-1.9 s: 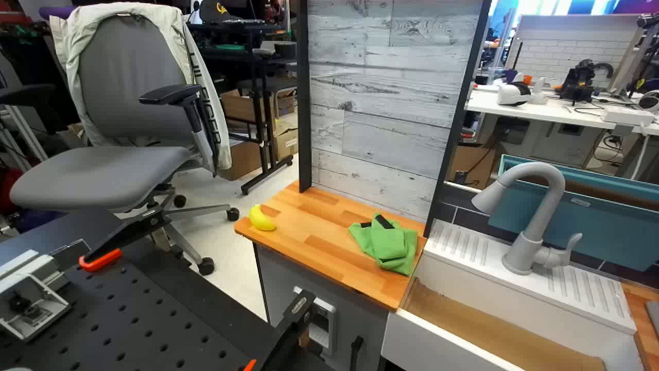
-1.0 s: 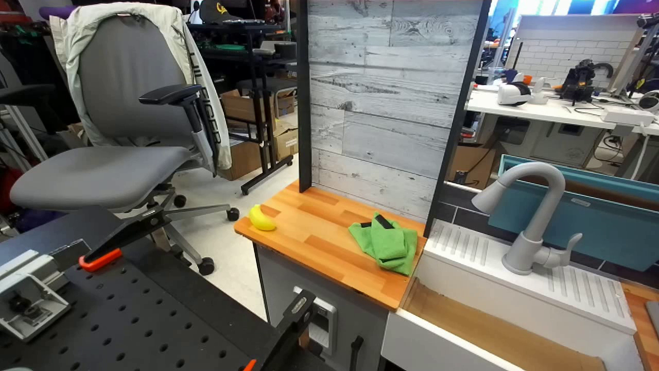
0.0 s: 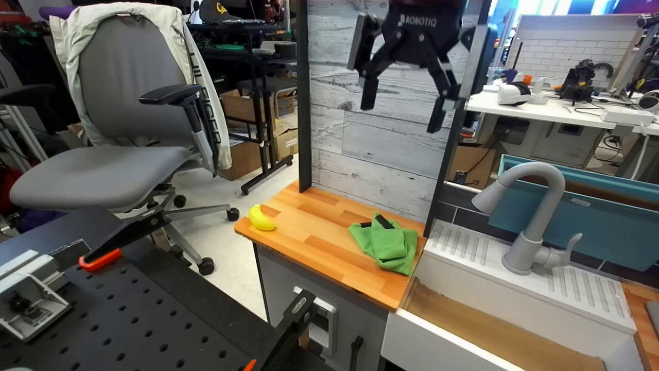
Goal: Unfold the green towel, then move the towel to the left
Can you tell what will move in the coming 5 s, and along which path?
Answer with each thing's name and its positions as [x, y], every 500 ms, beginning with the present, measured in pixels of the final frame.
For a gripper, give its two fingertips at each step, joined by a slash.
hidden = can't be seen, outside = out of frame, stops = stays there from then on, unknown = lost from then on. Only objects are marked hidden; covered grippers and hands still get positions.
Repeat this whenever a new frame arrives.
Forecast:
green towel: [386, 244] [386, 244] [386, 244] [386, 244] [385, 245] [387, 244] [388, 236] [371, 220] [334, 191] [320, 183] [334, 194]
gripper: [433, 130]/[371, 111] [438, 206]/[388, 178] [443, 245]/[399, 215] [433, 260]/[394, 231] [410, 261]/[389, 246] [401, 248]/[400, 247] [404, 215]/[404, 214] [369, 181]/[368, 180] [339, 145]/[338, 144] [333, 117]/[332, 117] [350, 128]/[350, 127]

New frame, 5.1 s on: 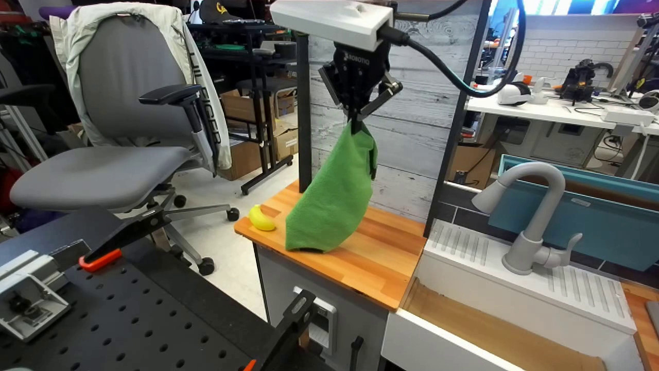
green towel: [336, 196] [349, 211] [348, 232] [346, 235] [345, 232] [342, 240] stops
gripper: [355, 131]/[354, 131] [376, 150]/[376, 150] [372, 178]/[372, 178] [370, 181]/[369, 181] [359, 180]/[359, 180] [352, 204]/[351, 204] [353, 217]/[346, 213] [364, 218]/[341, 204] [392, 201]/[358, 184] [407, 235]/[366, 217] [396, 264]/[357, 243]

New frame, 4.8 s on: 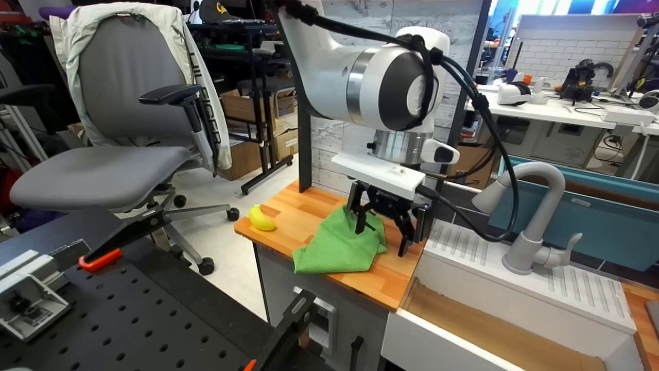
green towel: [342, 241] [342, 244] [351, 246] [358, 241] [362, 227] [352, 210] [338, 207] [333, 213] [330, 216] [327, 217] [325, 218]
gripper: [400, 253]/[361, 234] [387, 272]/[358, 257] [378, 262]/[372, 259] [382, 248]/[380, 247] [379, 212]/[377, 212] [358, 184]/[357, 183] [336, 176]/[335, 176] [337, 191]/[336, 190] [342, 213]/[341, 213] [348, 223]/[341, 219] [360, 225]/[337, 214]

